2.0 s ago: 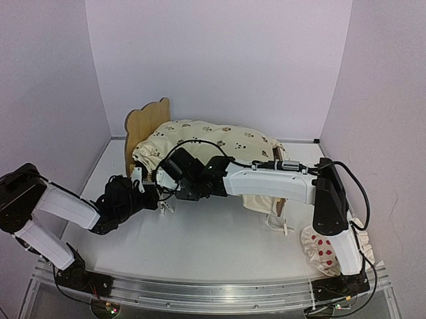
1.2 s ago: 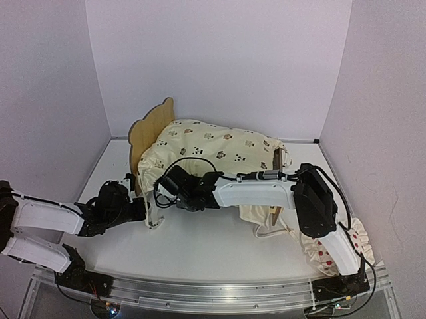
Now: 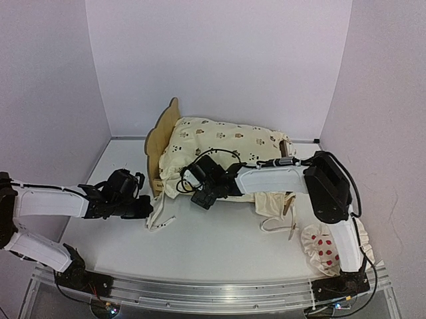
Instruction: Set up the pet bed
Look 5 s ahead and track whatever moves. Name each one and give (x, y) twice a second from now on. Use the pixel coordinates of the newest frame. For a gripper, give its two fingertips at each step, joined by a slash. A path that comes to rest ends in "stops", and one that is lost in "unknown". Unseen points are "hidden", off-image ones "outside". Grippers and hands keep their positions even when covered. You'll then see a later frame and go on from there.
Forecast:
robot's left gripper: (151, 209)/(152, 209) (149, 207)/(149, 207) (146, 211)/(146, 211) (144, 210)/(144, 210) (143, 209)/(143, 209) (142, 208)/(143, 208) (145, 208)/(145, 208) (147, 209)/(147, 208) (149, 210)/(149, 210) (153, 216)/(153, 216) (158, 230)/(159, 229)
robot's right gripper: (200, 197)/(213, 176) (196, 203)/(214, 188) (169, 225)/(182, 219) (154, 218)/(165, 217) (154, 214)/(154, 214) (181, 214)/(181, 214) (174, 223)/(183, 222) (178, 235)/(182, 234) (165, 228)/(166, 228) (164, 235)/(177, 232) (179, 240)/(195, 234)

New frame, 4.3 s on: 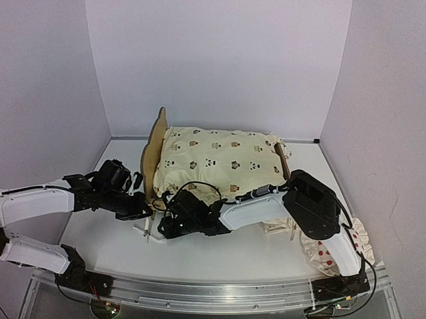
wooden pet bed frame: (212, 171) (215, 171) (218, 171) (218, 171) (218, 171) (218, 171) (218, 171) (218, 171) (218, 171) (218, 171) (223, 171)
robot's left gripper: (151, 213)/(152, 213) (157, 221)/(157, 221) (156, 240)/(166, 235) (136, 228)/(151, 224) (136, 229)/(147, 226) (137, 227)/(146, 225) (142, 223)/(142, 223) (144, 216)/(144, 216) (145, 214)/(145, 214) (151, 214)/(151, 214) (164, 218)/(164, 218)
robot's right gripper: (160, 229)/(168, 227) (174, 240)/(190, 235) (179, 239)/(195, 233) (178, 240)/(193, 234) (180, 242)/(195, 236) (182, 243)/(197, 237) (183, 243)/(197, 236) (171, 225)/(182, 221) (170, 222)/(181, 218) (172, 220)/(174, 220) (174, 219)/(174, 219)

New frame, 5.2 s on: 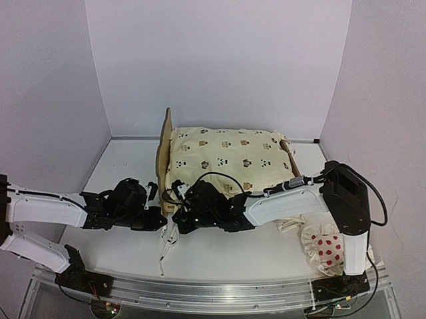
robot's left gripper: (166, 222)/(166, 222) (161, 225)/(161, 225) (168, 230)/(168, 230) (183, 227)/(183, 227) (193, 227)/(193, 227) (197, 225)/(198, 225) (200, 227)/(200, 227) (204, 227)/(204, 228) stops
robot's right gripper: (174, 219)/(174, 219) (177, 219)/(177, 219) (180, 216)/(181, 216) (190, 217)/(190, 217) (193, 221)/(194, 221) (197, 230)/(204, 229) (211, 220)/(218, 220) (210, 226)/(216, 224) (207, 228)/(215, 226) (206, 225)/(214, 224) (202, 221)/(209, 223)

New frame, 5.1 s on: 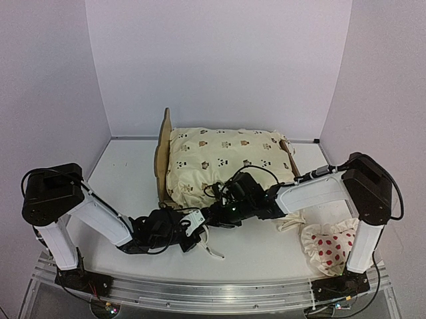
robot's left gripper: (206, 227)/(206, 228) (206, 228)/(206, 228) (206, 228)/(206, 228) (206, 228)/(206, 228) (206, 228)/(206, 228) (206, 228)/(207, 229) (200, 219)/(206, 226) (181, 218)/(188, 225) (152, 217)/(172, 224) (164, 226)/(180, 234) (179, 236)/(192, 245)
robot's right gripper: (202, 222)/(209, 223) (206, 224)/(211, 225) (204, 223)/(210, 225) (204, 223)/(208, 224) (205, 225)/(209, 226) (208, 226)/(208, 226) (209, 227)/(209, 227) (200, 216)/(200, 216) (190, 208)/(190, 208) (185, 204)/(185, 204) (187, 204)/(187, 204)

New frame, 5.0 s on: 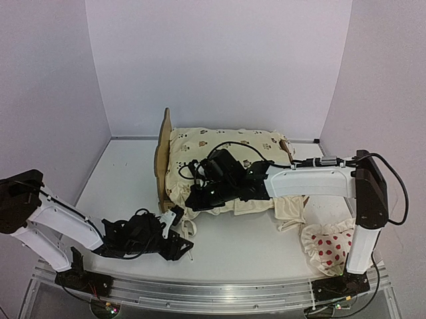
wooden pet bed frame: (226, 171) (226, 171) (226, 171) (226, 171) (226, 171) (226, 171) (226, 171) (226, 171) (226, 171) (218, 170) (209, 169)
cream animal-print cushion with ties: (233, 172) (233, 172) (233, 172) (233, 172) (233, 172) (233, 172) (233, 172) (233, 172) (233, 172) (225, 171) (217, 170)
robot's left gripper: (179, 236)/(192, 245) (192, 243)/(193, 243) (167, 234)/(167, 234) (143, 224)/(144, 224) (146, 223)/(146, 223) (145, 217)/(146, 217) (136, 205)/(152, 204) (148, 191)/(164, 193) (157, 188)/(167, 189) (158, 183)/(164, 183) (140, 174)/(147, 174)
robot's right gripper: (187, 204)/(187, 204) (188, 204)/(188, 204) (205, 190)/(205, 190) (223, 156)/(223, 156) (250, 153)/(250, 153) (257, 161)/(257, 161) (240, 173)/(240, 173) (214, 219)/(225, 218) (277, 164)/(298, 168) (297, 180)/(310, 183) (282, 191)/(286, 191)

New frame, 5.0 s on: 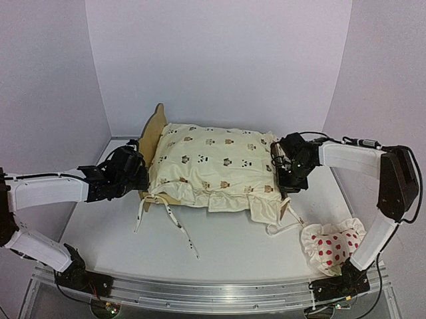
wooden pet bed frame: (209, 169) (186, 171) (181, 172) stops
cream animal-print cushion with ties: (217, 170) (196, 173) (190, 174) (189, 174) (188, 174) (188, 174) (186, 163) (184, 155) (181, 150) stops
robot's left gripper: (137, 173)/(144, 173) (109, 170)/(119, 169) (102, 170)/(127, 167) (101, 154)/(127, 146) (146, 167)/(172, 169) (172, 170)/(193, 175) (188, 182)/(203, 189) (200, 196)/(212, 204) (213, 199)/(225, 207) (226, 193)/(229, 195) (228, 187)/(228, 188)
robot's right gripper: (279, 192)/(284, 192) (251, 200)/(256, 201) (244, 205)/(261, 202) (240, 194)/(257, 190) (228, 206)/(243, 202) (234, 206)/(234, 206) (220, 163)/(220, 163) (216, 140)/(216, 140) (215, 126)/(215, 126) (216, 121)/(216, 121) (217, 128)/(217, 128)

